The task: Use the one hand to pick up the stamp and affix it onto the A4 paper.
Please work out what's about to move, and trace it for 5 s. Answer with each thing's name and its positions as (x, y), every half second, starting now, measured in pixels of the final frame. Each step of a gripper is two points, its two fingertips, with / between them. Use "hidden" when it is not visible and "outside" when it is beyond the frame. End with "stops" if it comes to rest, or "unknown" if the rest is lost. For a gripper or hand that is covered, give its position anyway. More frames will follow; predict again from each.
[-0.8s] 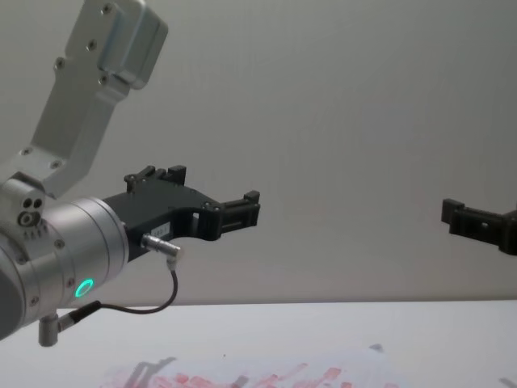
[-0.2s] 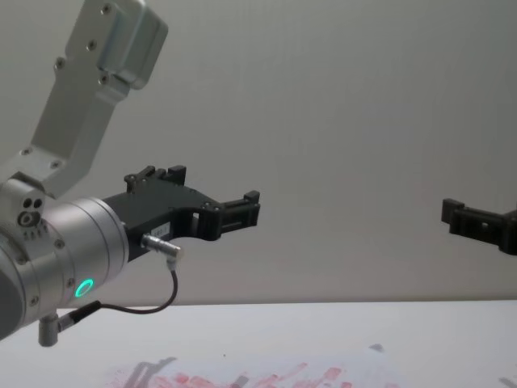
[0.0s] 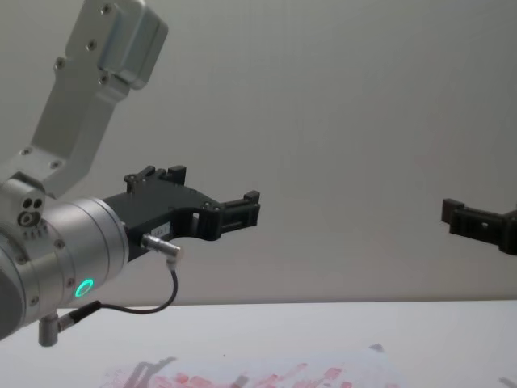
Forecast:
wooden stamp: hidden hidden hidden hidden hidden hidden hidden (514, 361) (472, 335) (391, 318) (337, 365)
right gripper: (448, 209)/(515, 186) (464, 223)/(515, 199) outside outside outside outside outside (508, 363)/(515, 352) (463, 336)/(478, 327) (380, 319)/(400, 310) (327, 368)/(347, 358)

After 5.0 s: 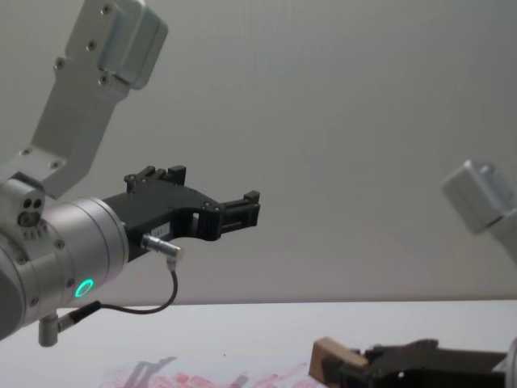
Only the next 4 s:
wooden stamp: (337, 365) (324, 381) (323, 379) (358, 328) hidden hidden hidden hidden hidden
right gripper: (327, 368)/(347, 358) (319, 382)/(339, 379) (316, 382)/(337, 375) (348, 329)/(368, 319) outside outside outside outside outside

